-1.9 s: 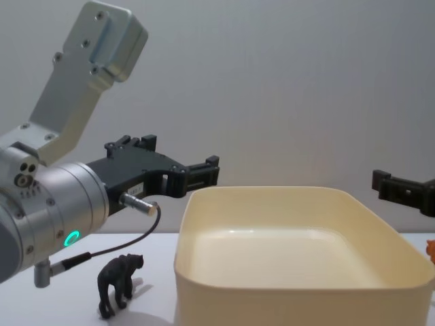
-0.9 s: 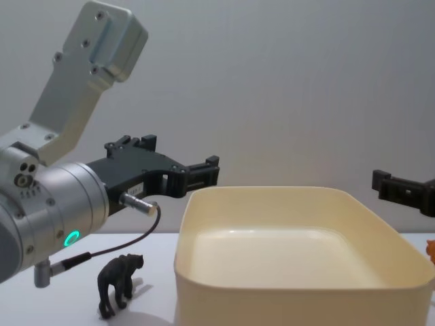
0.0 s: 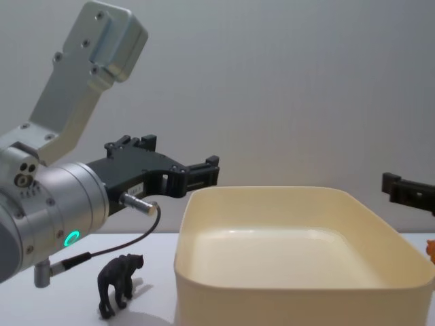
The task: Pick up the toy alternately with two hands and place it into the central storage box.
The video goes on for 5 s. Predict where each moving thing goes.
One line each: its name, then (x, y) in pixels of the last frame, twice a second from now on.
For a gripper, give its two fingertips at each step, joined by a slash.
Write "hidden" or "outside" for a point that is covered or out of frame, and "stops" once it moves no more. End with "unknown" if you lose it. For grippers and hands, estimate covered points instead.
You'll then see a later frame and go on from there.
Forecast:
orange toy tiger: (432, 254) (432, 254) (432, 254) (432, 254) (431, 254) (431, 252) hidden (427, 163) (377, 208) (310, 255) (283, 259)
robot's right gripper: (385, 180)/outside (424, 187)/outside outside outside (428, 276)/outside (431, 277)/outside outside outside (380, 171)/(394, 168) (301, 178)/(328, 172) (316, 160)/(361, 153)

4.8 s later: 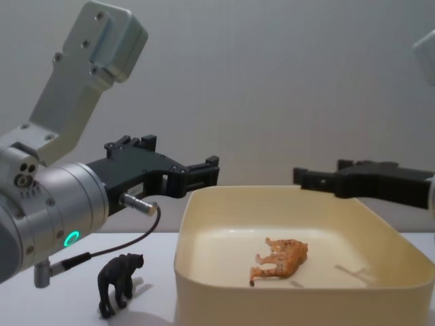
robot's right gripper: (296, 174)/(336, 166) (362, 133)/(411, 129) outside outside outside outside outside outside outside (416, 166)/(433, 164) (323, 168)/(344, 165)

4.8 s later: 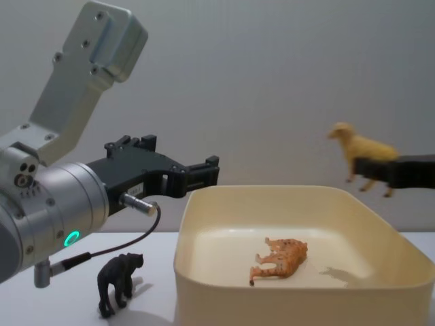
yellow toy sheep: (366, 156) (273, 292) (269, 293) stops
black toy panther: (118, 281) (118, 281) (118, 281) (118, 281) (118, 281) (118, 281) (118, 281) (118, 281) (112, 270) (105, 256) (114, 230)
robot's left gripper: (151, 146)/(209, 167) (151, 146)/(209, 167) (151, 146)/(209, 167) (151, 147)/(209, 168) (142, 166)/(199, 186) (98, 201)/(157, 216) (78, 239)/(137, 251) (74, 265)/(133, 272) (83, 278)/(126, 282) (94, 279)/(113, 280) (93, 219)/(112, 221)
robot's right gripper: (353, 164)/(369, 162) (293, 171)/(326, 165) (327, 158)/(372, 153) (412, 142)/outside outside outside outside stops

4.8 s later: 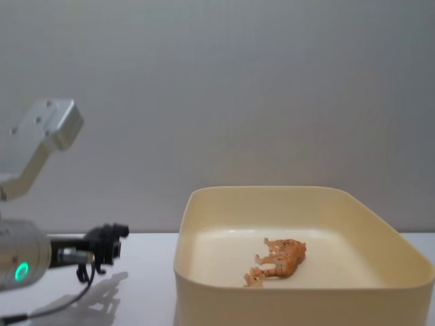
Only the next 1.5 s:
black toy panther: (100, 248) (136, 203) (178, 168) (232, 169)
robot's left gripper: (89, 250)/(109, 252) (115, 186)/(133, 189) (168, 170)/(186, 174) (235, 172)/(256, 179)

